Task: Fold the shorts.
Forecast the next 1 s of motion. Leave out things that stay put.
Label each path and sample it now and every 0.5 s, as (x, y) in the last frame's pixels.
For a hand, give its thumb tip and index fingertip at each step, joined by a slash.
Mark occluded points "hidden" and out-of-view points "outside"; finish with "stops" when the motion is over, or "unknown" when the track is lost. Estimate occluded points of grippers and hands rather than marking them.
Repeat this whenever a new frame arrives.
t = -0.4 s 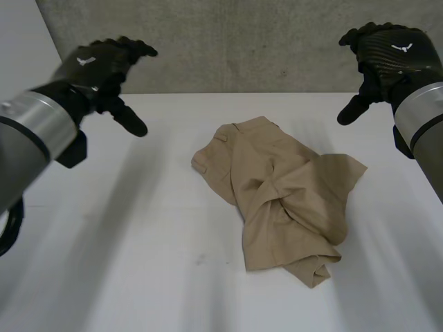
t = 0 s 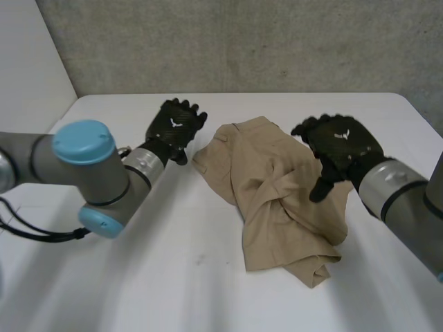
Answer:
khaki shorts: (280, 192) (280, 192) (209, 165)
left black-gloved robot hand: (183, 163)/(204, 116) (193, 164)/(208, 137) (152, 88)/(161, 68)
right black-gloved robot hand: (314, 199)/(293, 133) (328, 218)/(307, 155) (331, 223)/(312, 160)

